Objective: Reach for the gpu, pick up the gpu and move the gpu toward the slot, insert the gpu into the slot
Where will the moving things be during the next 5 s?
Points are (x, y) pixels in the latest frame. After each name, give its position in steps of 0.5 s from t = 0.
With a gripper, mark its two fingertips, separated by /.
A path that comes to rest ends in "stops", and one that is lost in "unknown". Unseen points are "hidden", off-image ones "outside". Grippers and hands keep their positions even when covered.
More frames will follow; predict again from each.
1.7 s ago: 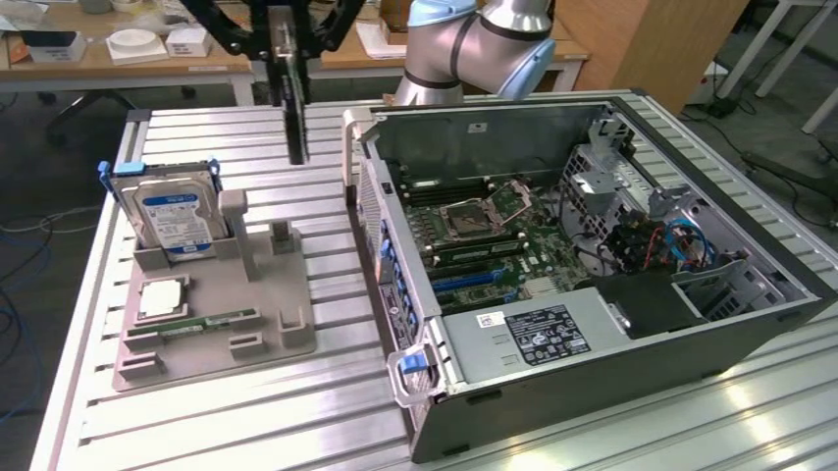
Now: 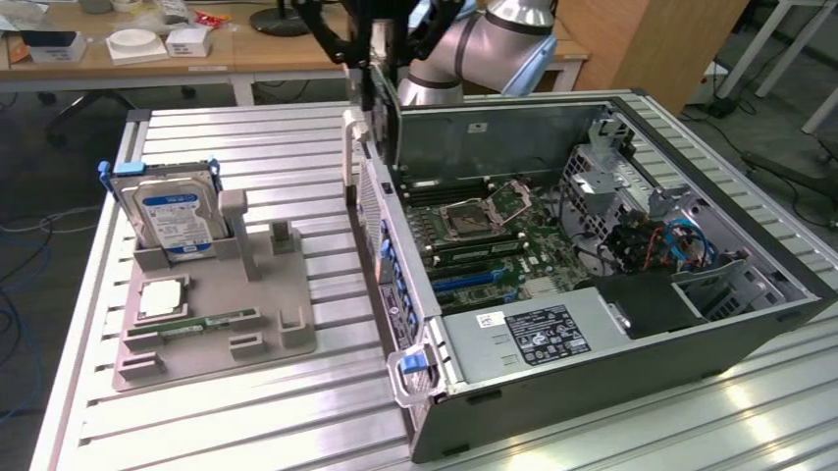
graphics card: (382, 99) (402, 101) (422, 103) (442, 104) (462, 104) (481, 104) (501, 104) (520, 103) (536, 105) (552, 107) (559, 107)
gripper: (385, 110)/(367, 112) (409, 111)/(392, 112) (428, 111)/(411, 113) (447, 112)/(430, 113) (468, 111)/(452, 112) (486, 109)/(471, 111) (502, 109)/(487, 111) (521, 109)/(507, 110) (540, 109)/(526, 110) (558, 109)/(544, 110) (562, 109)/(548, 110)

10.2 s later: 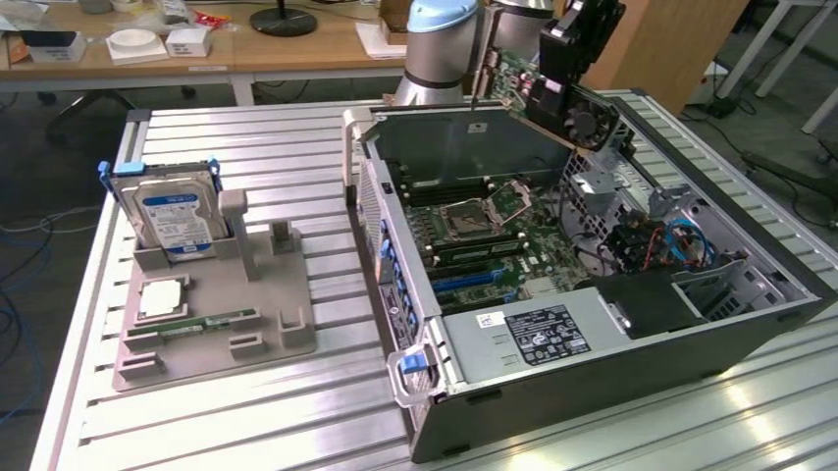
graphics card: (549, 103) (547, 103) (544, 103) (542, 103) (540, 104) (536, 107) (534, 111) (531, 116) (528, 123) (526, 128) (525, 133)
gripper: (556, 107)/(549, 112) (555, 106)/(548, 112) (553, 105)/(548, 112) (553, 106)/(548, 112) (549, 107)/(548, 114) (547, 108)/(548, 117) (545, 113)/(546, 122) (542, 120)/(544, 129) (539, 126)/(542, 135) (536, 130)/(541, 139) (534, 135)/(539, 144)

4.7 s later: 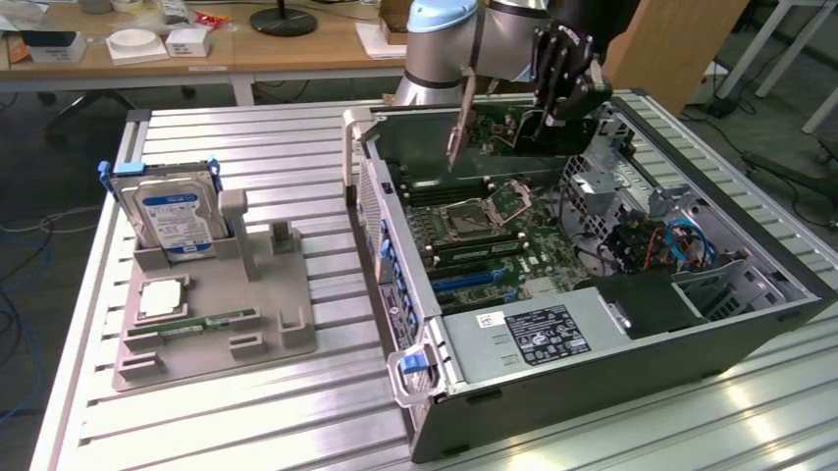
graphics card: (525, 130) (524, 135) (524, 140) (523, 145) (522, 150) (520, 157) (513, 164) (509, 169) (505, 173) (503, 178) (500, 183)
gripper: (535, 132)/(540, 141) (533, 137)/(539, 146) (533, 140)/(540, 149) (534, 144)/(541, 153) (534, 150)/(541, 159) (533, 156)/(540, 165) (525, 161)/(532, 171) (521, 167)/(527, 176) (520, 171)/(526, 181) (519, 176)/(524, 186) (516, 180)/(522, 190)

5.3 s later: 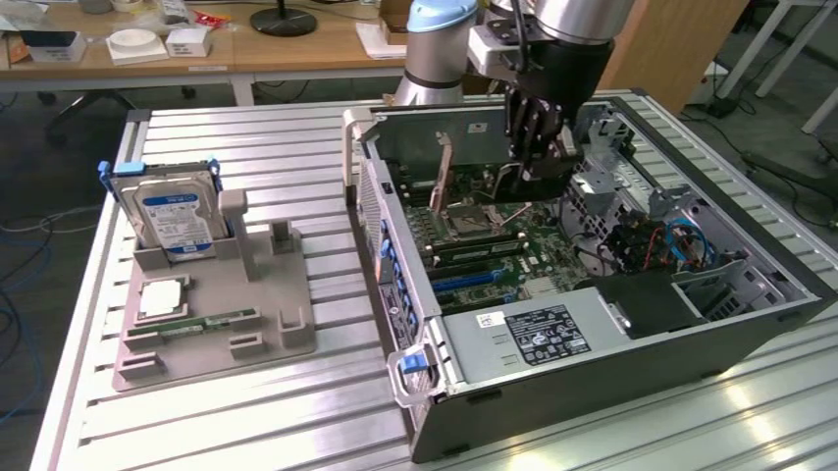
graphics card: (498, 186) (494, 191) (492, 196) (490, 201) (488, 207) (486, 212) (484, 217) (483, 221) (481, 225) (479, 229) (476, 235)
gripper: (513, 182)/(519, 192) (509, 187)/(515, 197) (508, 191)/(514, 201) (508, 195)/(514, 205) (502, 200)/(508, 210) (500, 206)/(506, 217) (499, 214)/(505, 224) (498, 218)/(504, 228) (497, 222)/(502, 232) (493, 226)/(498, 236) (492, 231)/(497, 241)

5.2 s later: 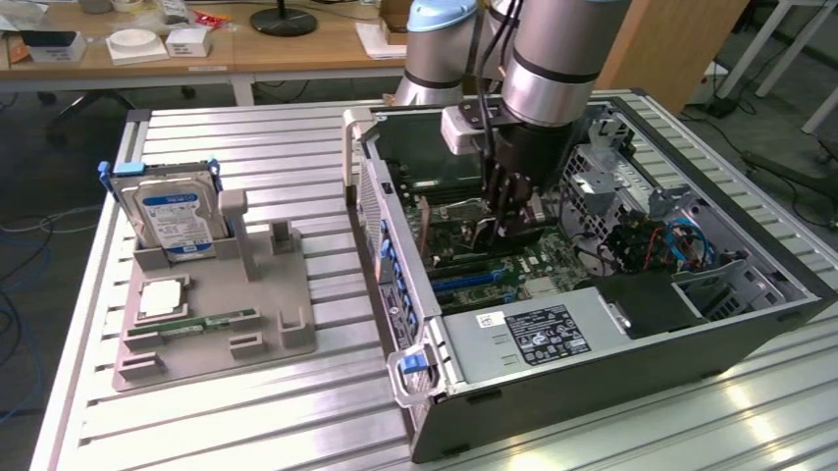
graphics card: (475, 237) (472, 241) (471, 247) (470, 253) (470, 255) (470, 258) (470, 260) stops
gripper: (491, 233)/(496, 243) (489, 238)/(494, 248) (487, 243)/(492, 254) (486, 248)/(491, 258) (483, 251)/(488, 261) (481, 253)/(486, 263) (480, 255)/(485, 265) stops

